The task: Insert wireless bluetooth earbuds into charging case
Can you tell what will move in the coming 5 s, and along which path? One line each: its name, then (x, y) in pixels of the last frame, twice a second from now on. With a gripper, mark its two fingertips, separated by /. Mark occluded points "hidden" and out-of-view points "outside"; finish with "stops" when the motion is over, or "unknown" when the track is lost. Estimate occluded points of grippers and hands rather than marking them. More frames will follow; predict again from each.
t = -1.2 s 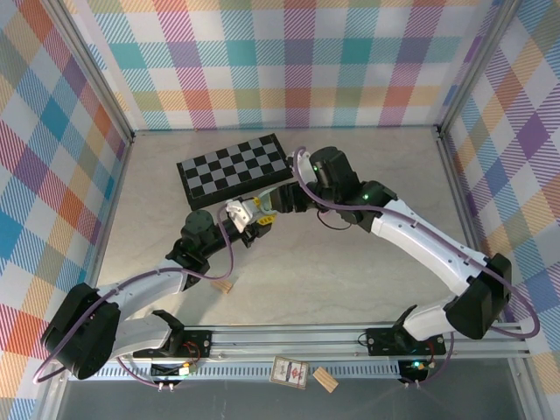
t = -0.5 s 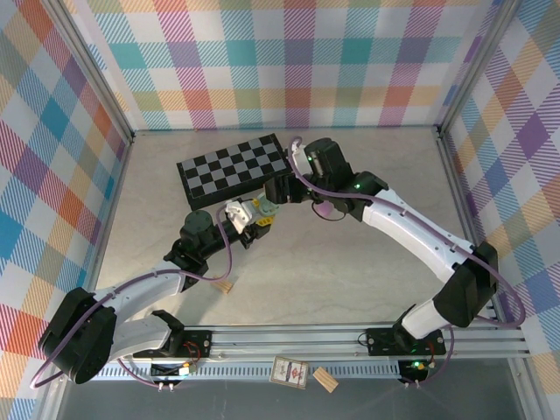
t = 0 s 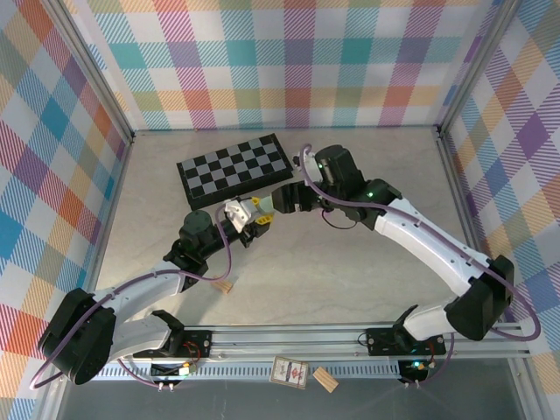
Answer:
mint green earbud charging case: (266, 205) (266, 199) (266, 199) (274, 200) (286, 210) (298, 227) (302, 231) stops
robot's left gripper: (266, 203)/(273, 213) (266, 196)/(274, 207) (267, 197)/(275, 207) (262, 195)/(277, 218) (256, 213)/(274, 242) (259, 224)/(274, 253) (221, 207)/(248, 225) (181, 215)/(212, 220) (183, 206)/(213, 208) stops
robot's right gripper: (275, 191)/(296, 185) (271, 191)/(283, 196) (269, 193)/(272, 197) (274, 195)/(277, 197) (292, 214)/(297, 217) (295, 226)/(304, 232) (319, 204)/(347, 209) (379, 208)/(410, 211) (379, 201)/(409, 204) stops

